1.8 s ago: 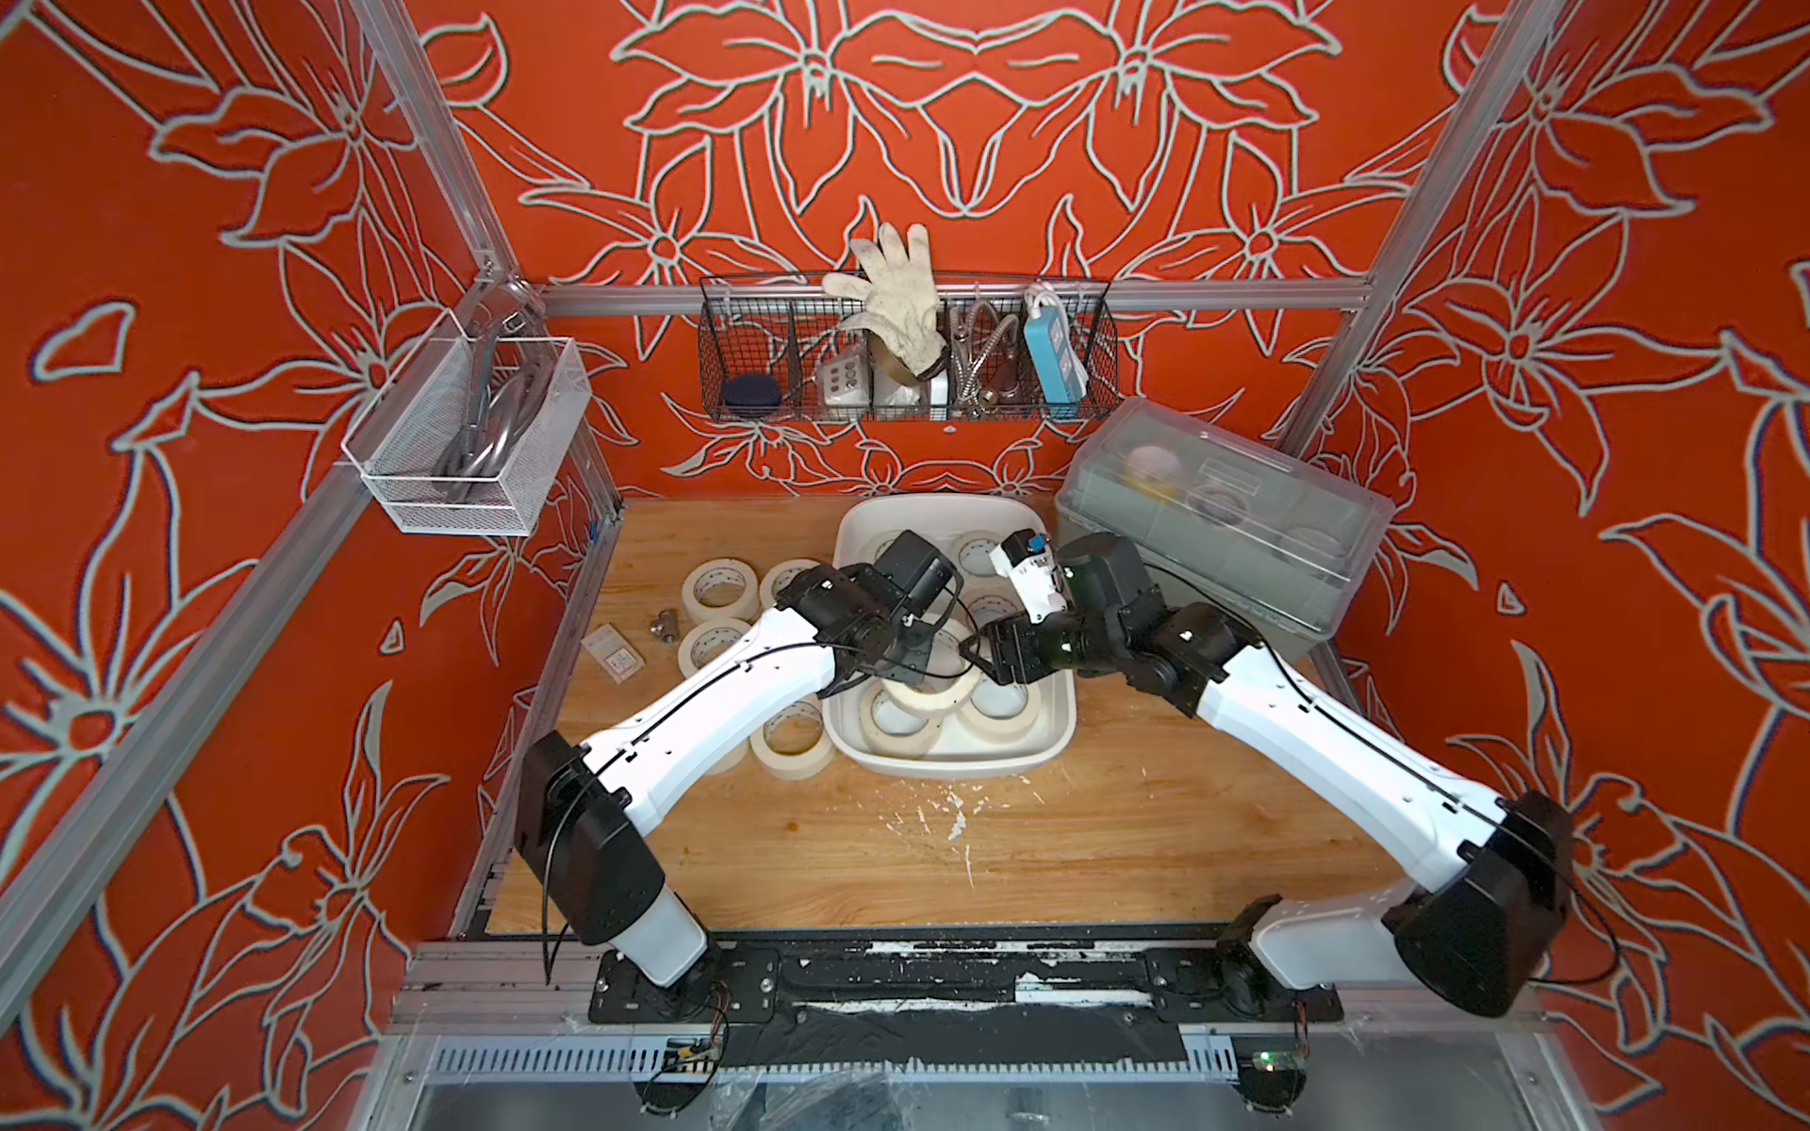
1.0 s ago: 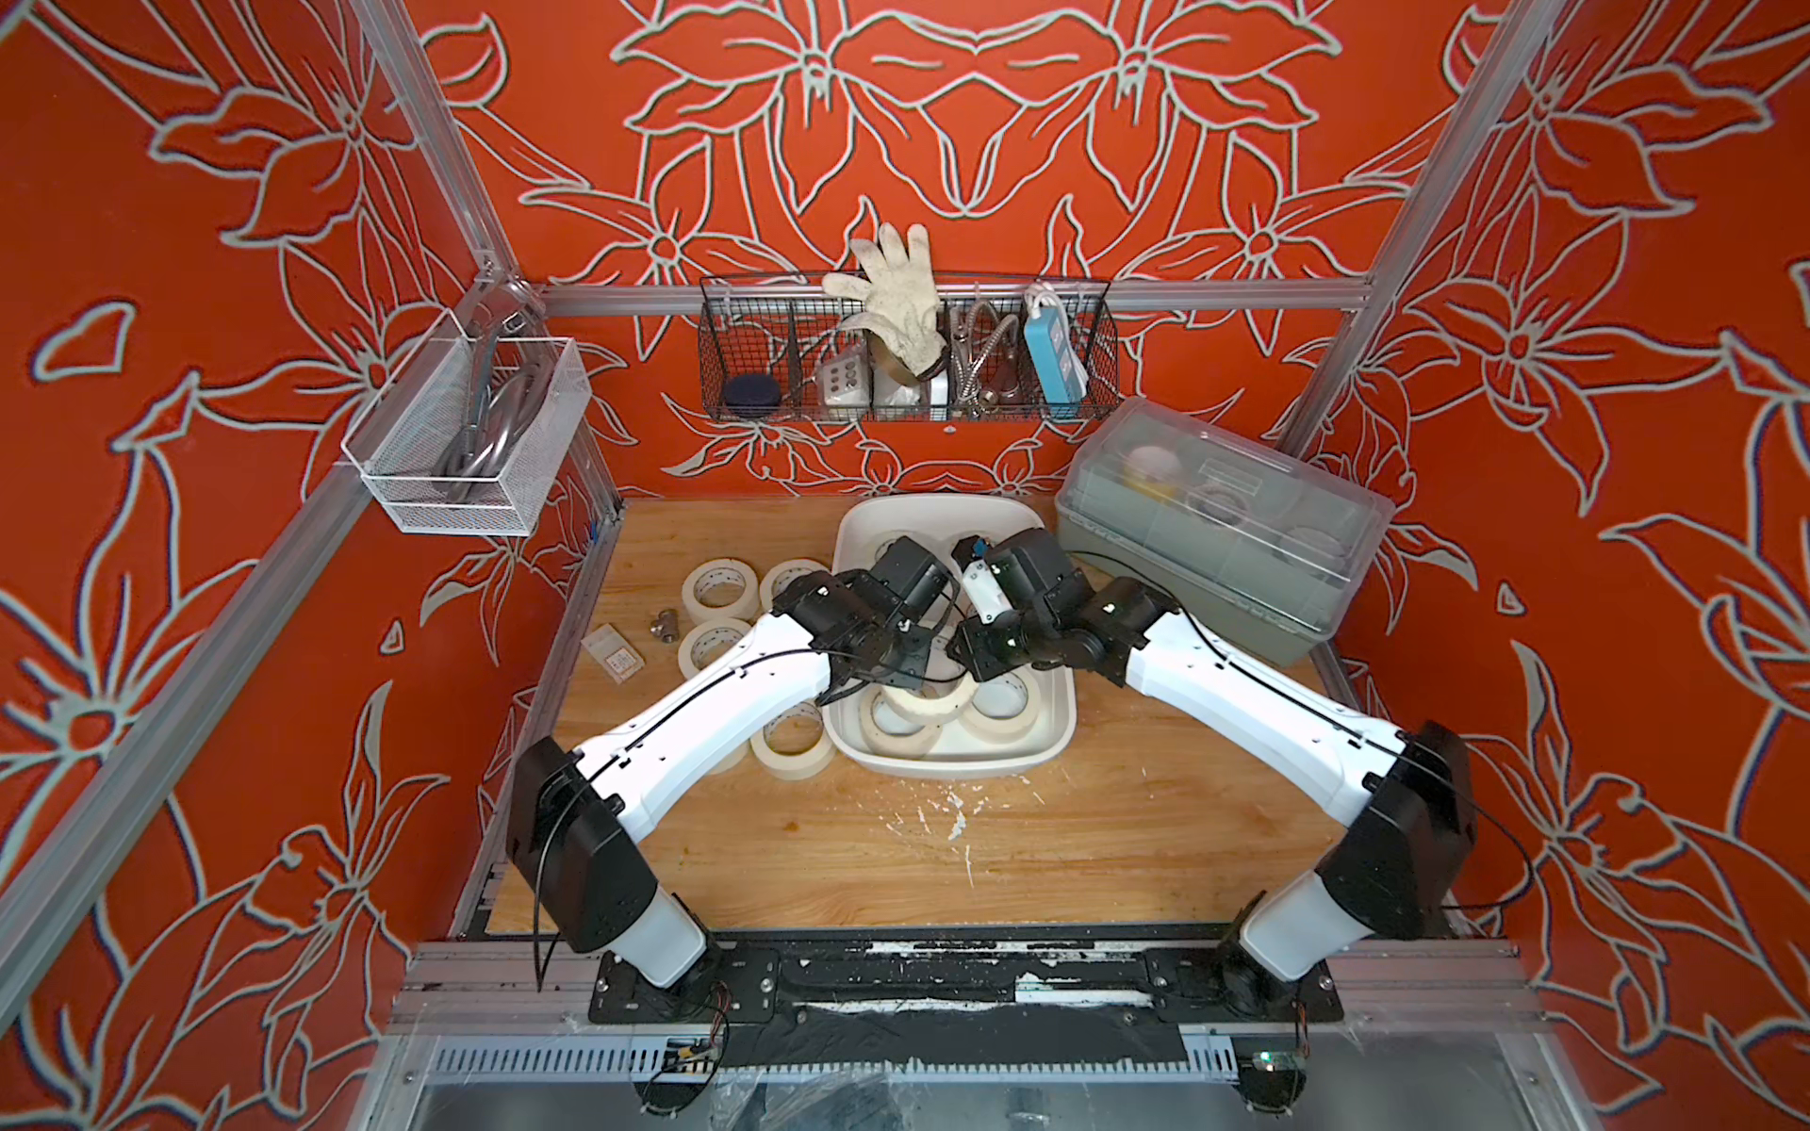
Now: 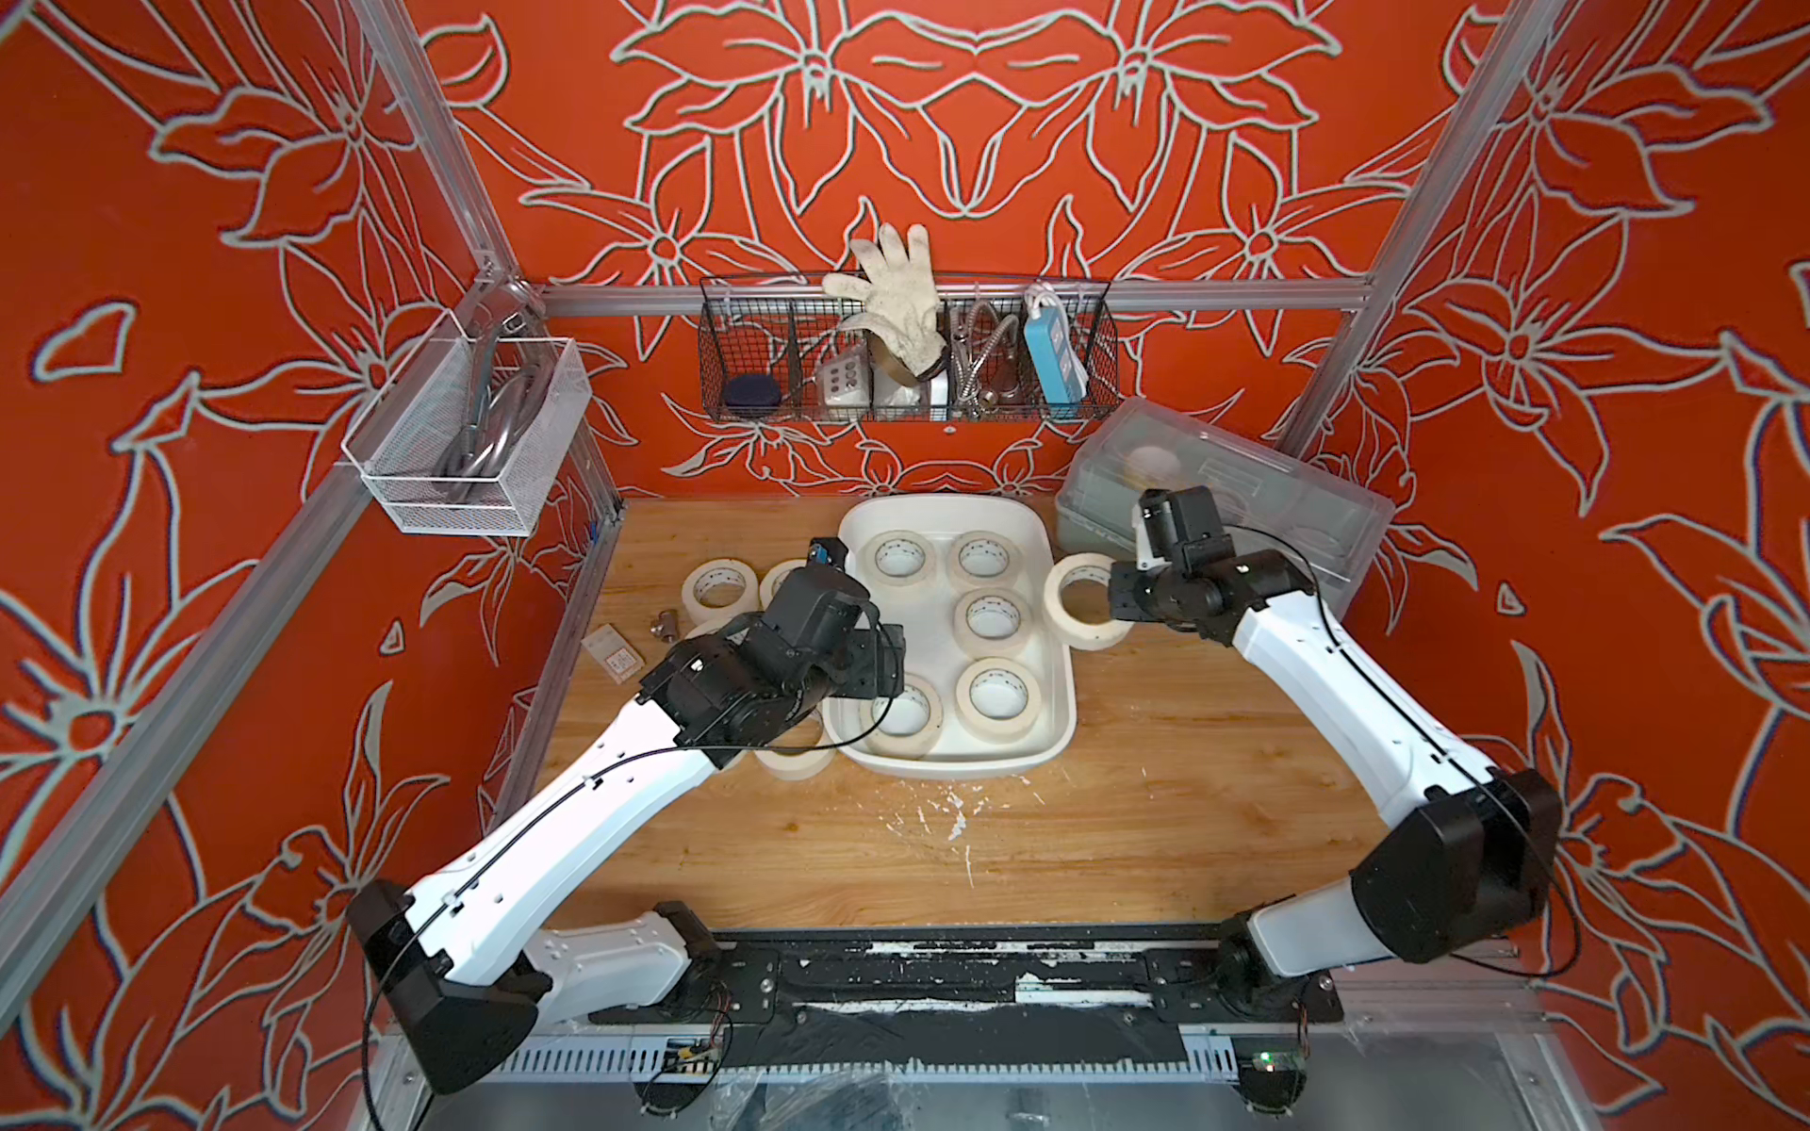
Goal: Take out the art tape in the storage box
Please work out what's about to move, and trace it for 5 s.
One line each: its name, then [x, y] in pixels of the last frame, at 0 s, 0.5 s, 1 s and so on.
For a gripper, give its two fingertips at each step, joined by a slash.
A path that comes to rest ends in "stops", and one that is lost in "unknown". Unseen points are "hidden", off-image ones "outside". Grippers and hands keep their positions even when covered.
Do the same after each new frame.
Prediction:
robot's left gripper: [827, 643]/[903, 646] [831, 646]/[905, 649] [835, 647]/[907, 651] [843, 651]/[913, 655] [865, 631]/[932, 627] [895, 598]/[961, 585] [900, 594]/[963, 576] [880, 581]/[933, 552] [874, 599]/[916, 565] [875, 604]/[904, 570] [884, 598]/[894, 588]
robot's right gripper: [1118, 592]/[1133, 593] [1147, 597]/[1161, 601] [1130, 613]/[1143, 617] [1126, 616]/[1141, 620] [1121, 599]/[1148, 607] [1121, 604]/[1150, 614] stops

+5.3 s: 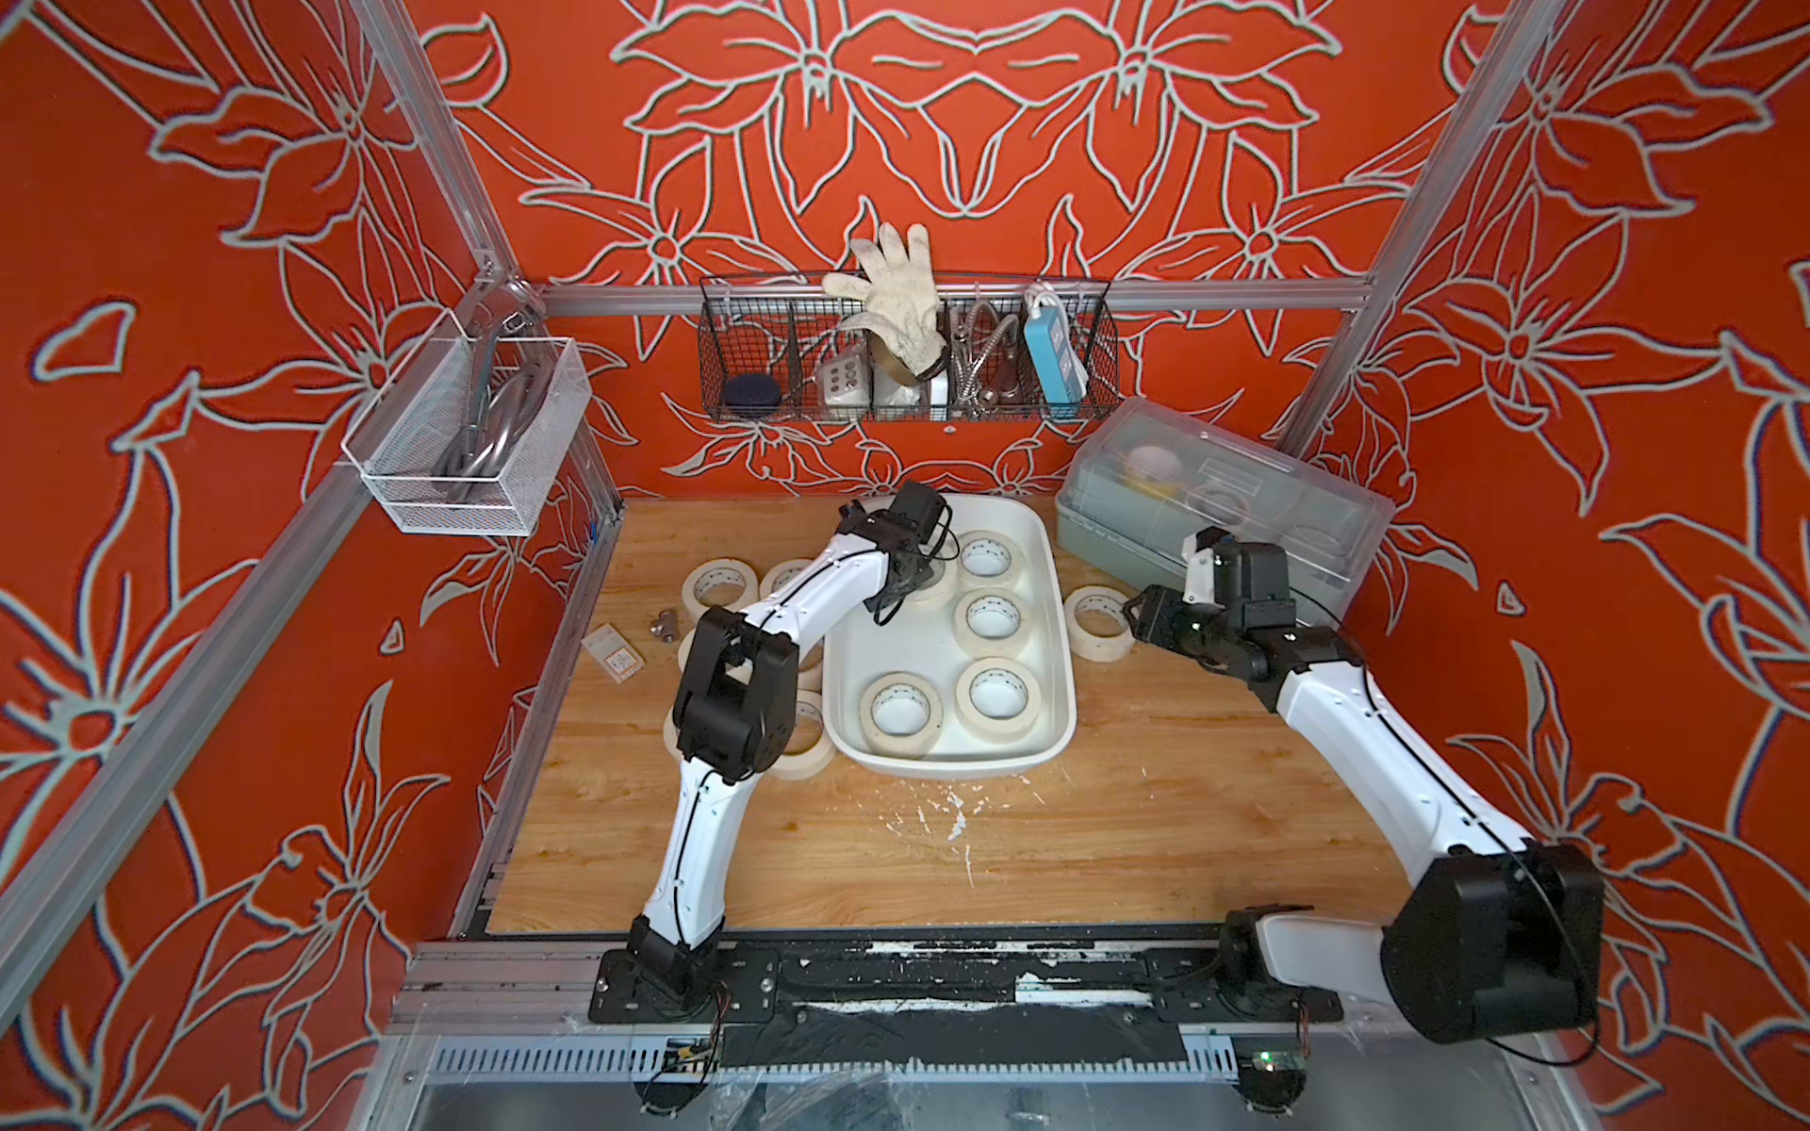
cream masking tape roll: [916, 568] [934, 630] [941, 690] [912, 738] [903, 760] [908, 756] [960, 720] [1108, 655] [1177, 648] stops
robot's left gripper: [885, 587]/[897, 580] [907, 595]/[923, 595] [896, 672]/[913, 676] [863, 723]/[880, 727] [864, 733]/[881, 738] [867, 733]/[885, 737] [854, 706]/[920, 720] [855, 699]/[923, 714] [885, 689]/[951, 701] [920, 605]/[982, 614] [911, 558]/[968, 563]
robot's right gripper: [1125, 607]/[1158, 619] [1105, 606]/[1136, 617] [1012, 661]/[1044, 660] [963, 729]/[1002, 718] [922, 743]/[963, 729] [930, 732]/[947, 725] [982, 702]/[997, 696] [1148, 627]/[1166, 629] [1218, 655]/[1234, 663] stops

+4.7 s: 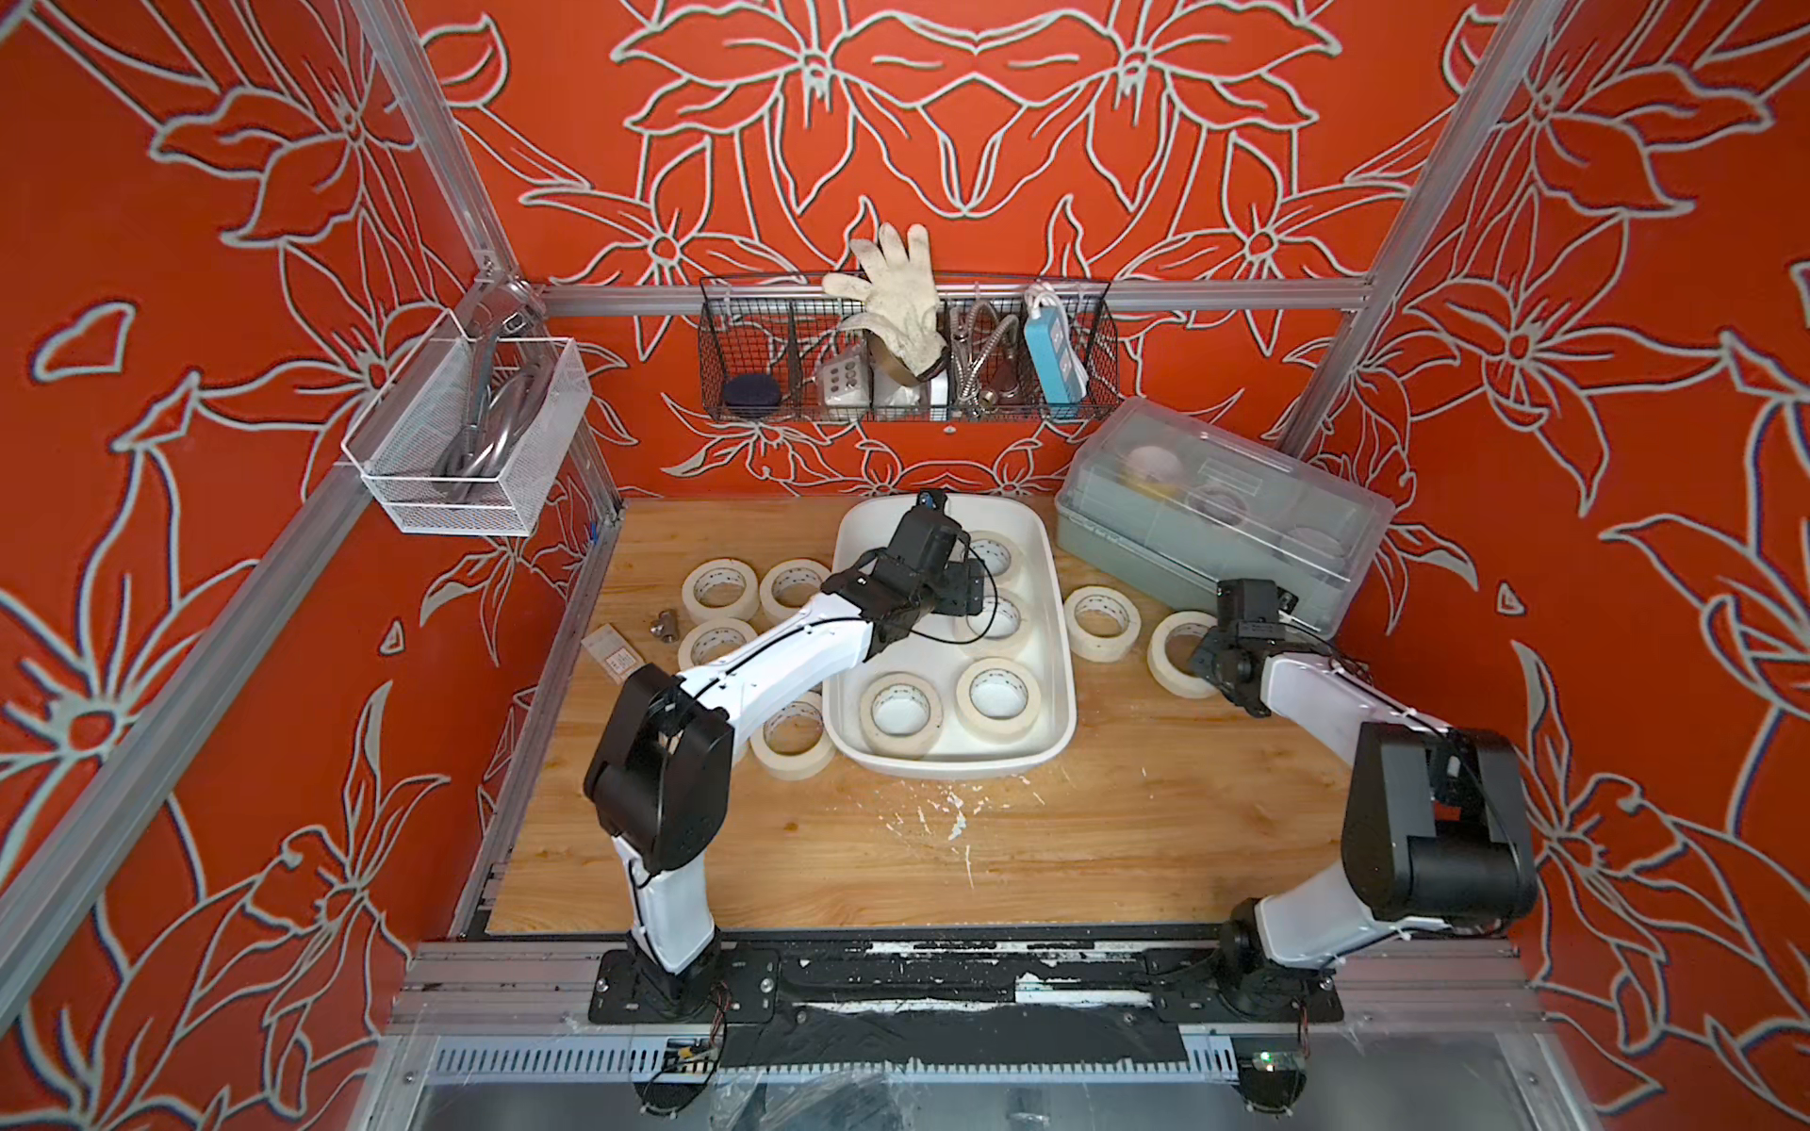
cream masking tape roll: [981, 560] [981, 560] [981, 560] [981, 560] [981, 560] [981, 560] [981, 560] [979, 561] [951, 576] [922, 607] [928, 631]
robot's left gripper: [921, 569]/[979, 575] [909, 575]/[965, 581] [917, 571]/[972, 577] [928, 563]/[982, 567] [942, 558]/[992, 558] [944, 559]/[983, 557] [938, 570]/[973, 566] [950, 566]/[967, 562] [919, 584]/[930, 583] [881, 603]/[894, 603] [885, 621]/[898, 622]
robot's right gripper: [1221, 663]/[1235, 672] [1209, 667]/[1223, 676] [1208, 654]/[1232, 671] [1207, 621]/[1233, 642] [1111, 603]/[1138, 617] [1093, 617]/[1120, 628] [1093, 615]/[1122, 625] [1094, 615]/[1122, 625] [1093, 618]/[1121, 628] [1070, 609]/[1099, 616] [985, 601]/[1016, 603]

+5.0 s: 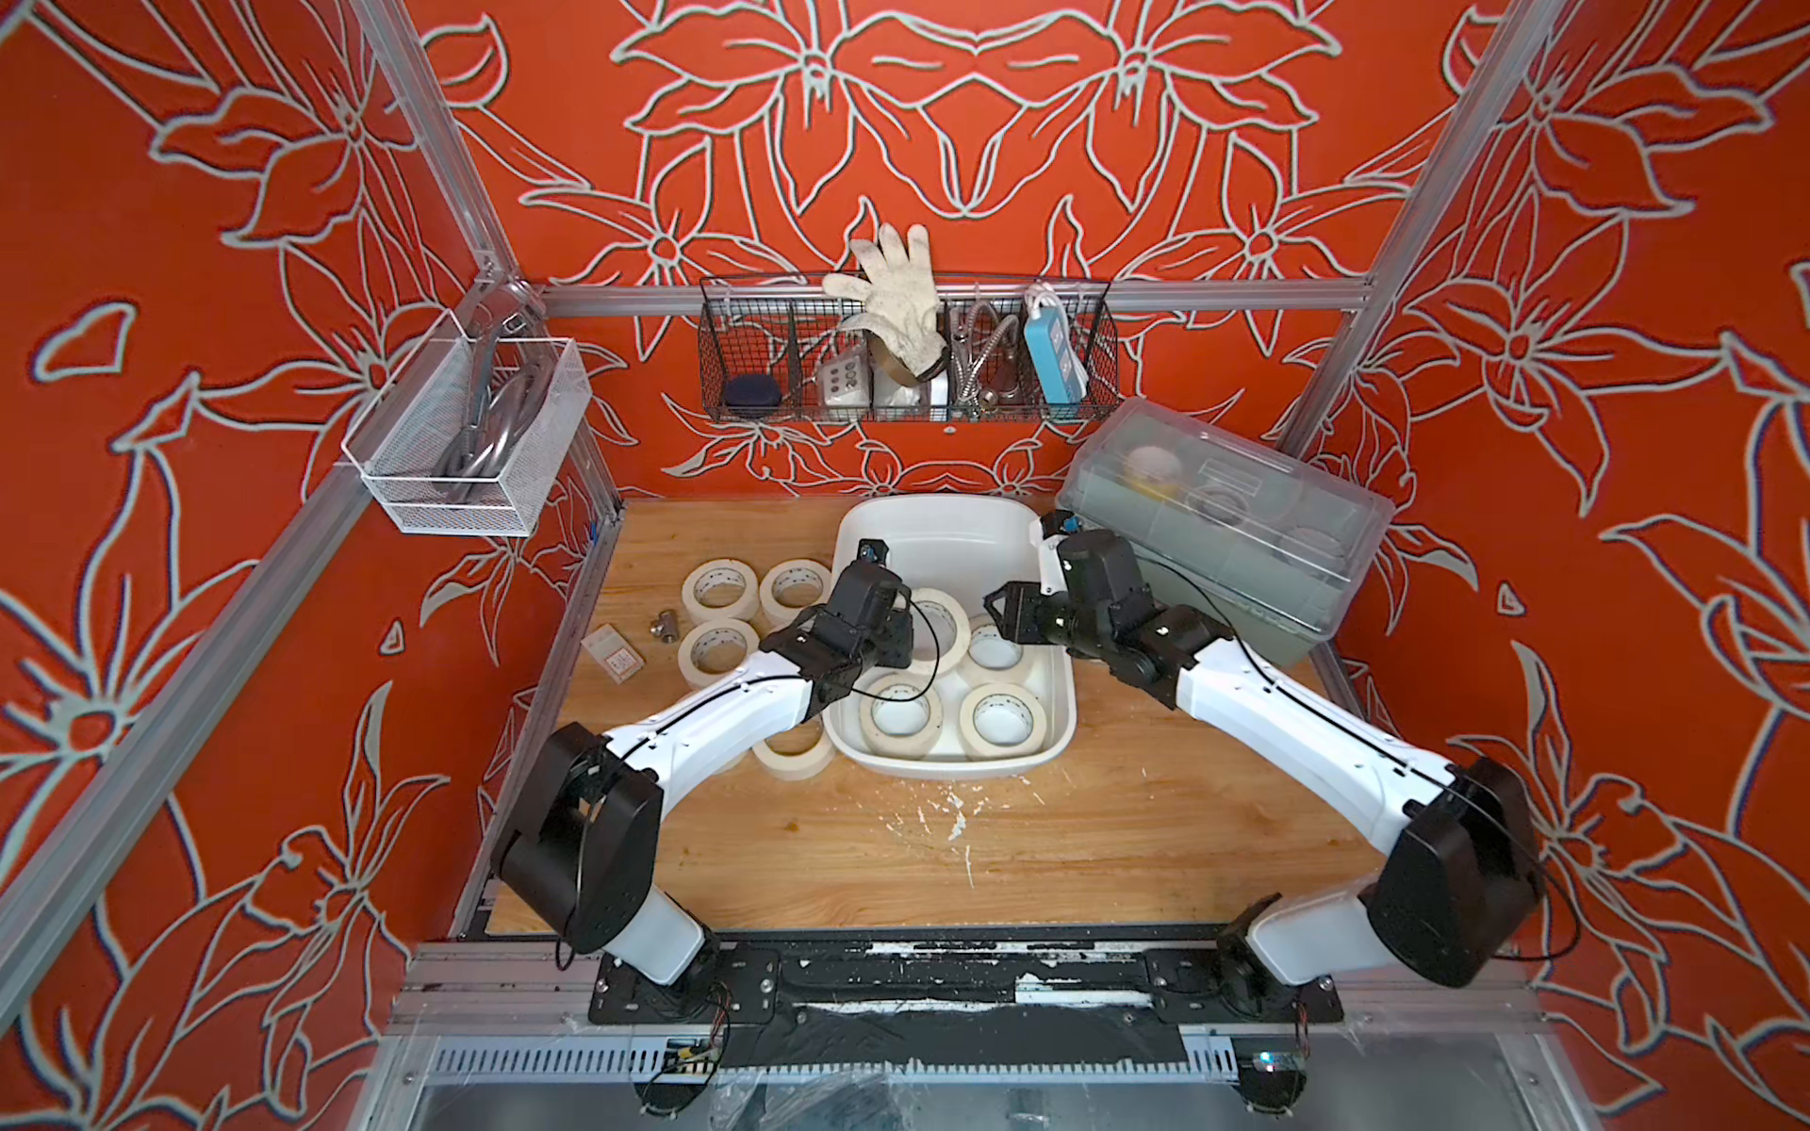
cream masking tape roll: [928, 631] [928, 631] [931, 631] [938, 631] [993, 607] [1071, 587] [1105, 626] [1139, 665] [1127, 687] [1118, 692] [1112, 690]
robot's left gripper: [885, 621]/[898, 622] [891, 619]/[904, 621] [891, 618]/[904, 619] [886, 614]/[917, 617] [848, 597]/[909, 599] [837, 600]/[901, 600] [842, 607]/[905, 606] stops
robot's right gripper: [985, 601]/[1016, 603] [944, 630]/[985, 623] [949, 620]/[985, 614] [960, 618]/[973, 615] [1001, 607]/[1014, 604] [1149, 559]/[1165, 560] [1212, 637]/[1227, 642] [1185, 680]/[1199, 686] [1153, 693]/[1166, 698] [1143, 702]/[1156, 707] [1137, 692]/[1149, 696]

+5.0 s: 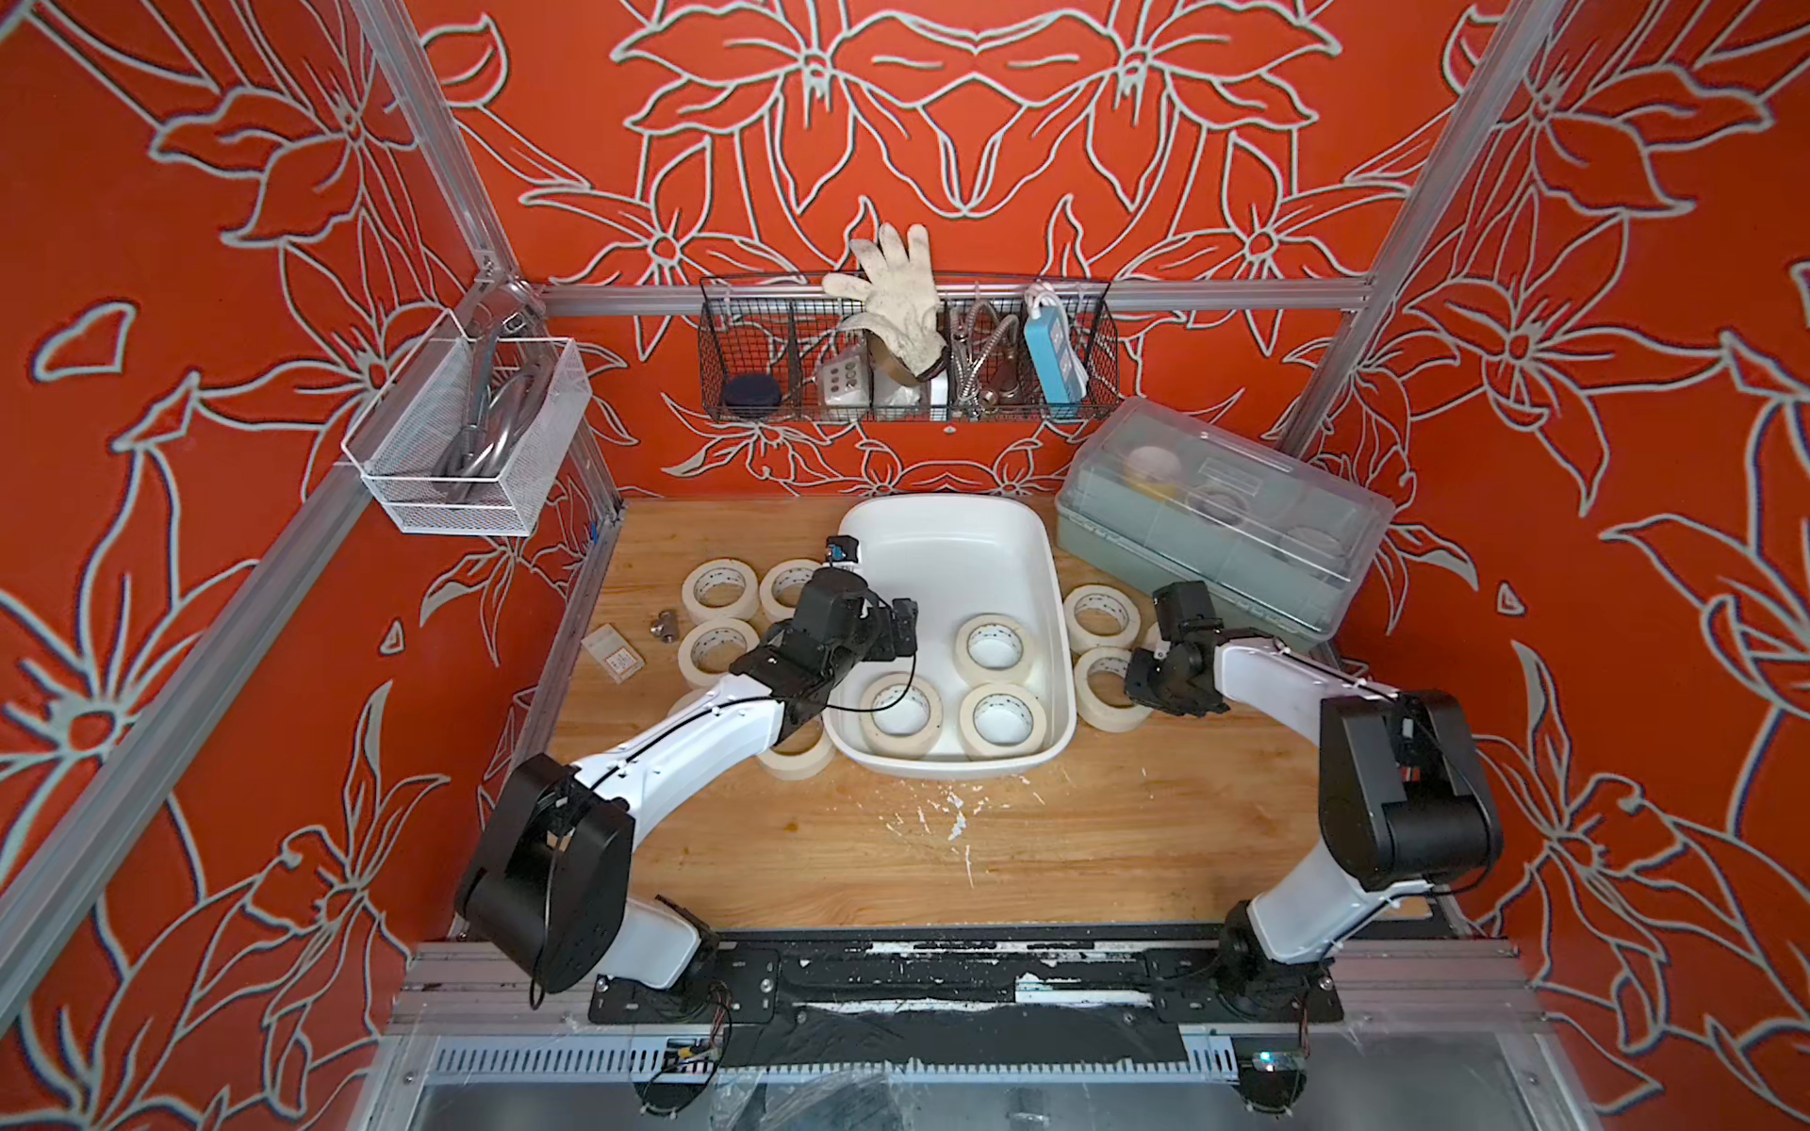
cream masking tape roll: [993, 647] [993, 647] [993, 647] [993, 647] [993, 647] [985, 647] [964, 647] [945, 625] stops
robot's left gripper: [853, 609]/[914, 607] [861, 609]/[921, 608] [883, 610]/[940, 608] [952, 628]/[1006, 630] [944, 648]/[990, 648] [950, 651]/[972, 650] [924, 647]/[937, 646] [904, 622]/[918, 621] [890, 621]/[905, 620] [895, 620]/[910, 619] [895, 619]/[928, 617]
robot's right gripper: [1137, 692]/[1149, 696] [1118, 687]/[1145, 694] [1124, 662]/[1161, 671] [1130, 652]/[1167, 662] [1126, 655]/[1162, 665] [1123, 655]/[1159, 666] [1120, 655]/[1154, 665] [1063, 619]/[1097, 626] [970, 603]/[1009, 601] [955, 619]/[996, 611] [972, 618]/[986, 614]

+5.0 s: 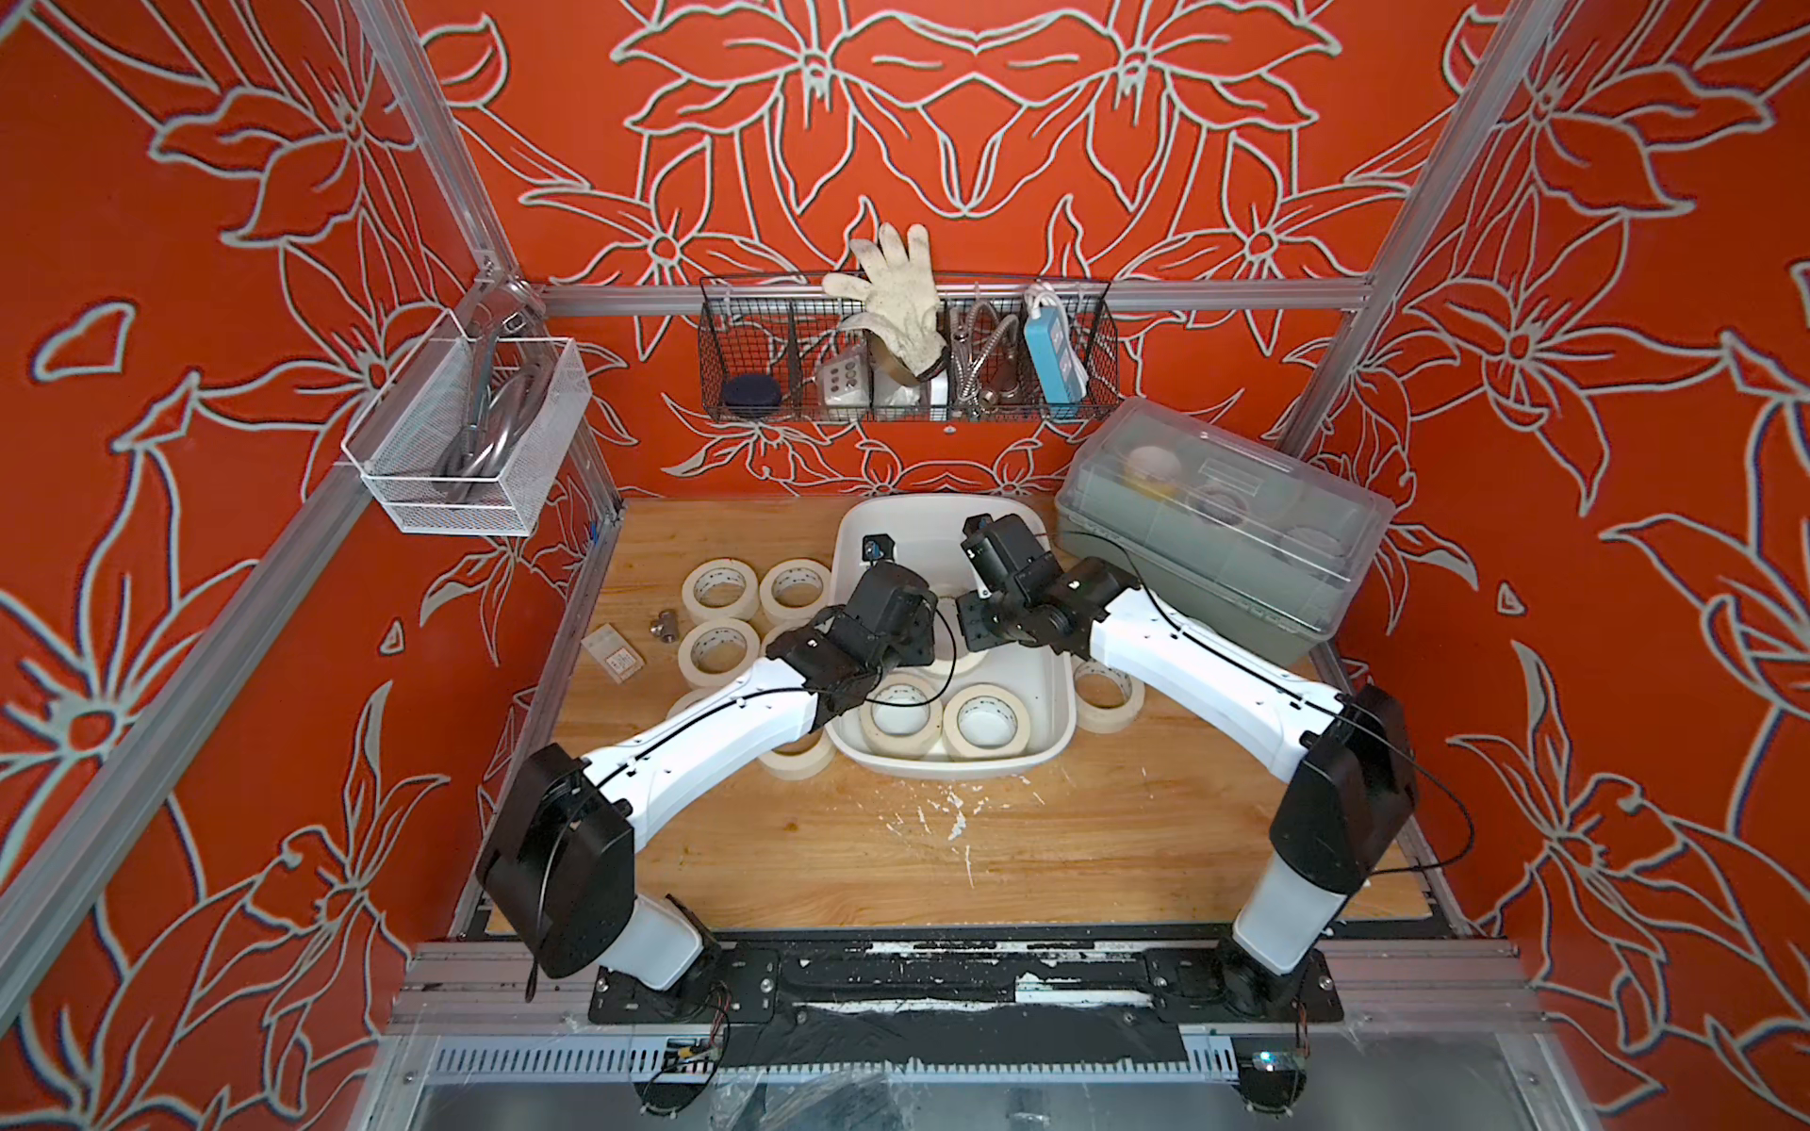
cream masking tape roll: [936, 628] [981, 628] [1095, 605] [1176, 656] [1214, 727] [1198, 727] stops
robot's left gripper: [896, 620]/[924, 618] [889, 617]/[953, 615] [879, 613]/[946, 610] [879, 617]/[944, 614] [877, 620]/[942, 616] [878, 620]/[942, 615] [874, 620]/[938, 615] [877, 617]/[941, 612] [893, 592]/[957, 592] [878, 670]/[931, 687] [864, 689]/[906, 713]
robot's right gripper: [971, 617]/[984, 614] [1007, 614]/[1021, 610] [1123, 602]/[1138, 603] [1212, 663]/[1226, 672] [1250, 751]/[1261, 763] [1228, 752]/[1238, 763] [1209, 721]/[1232, 746] [1217, 676]/[1258, 717] [1164, 640]/[1208, 668] [1116, 645]/[1153, 666] [1099, 640]/[1131, 660]

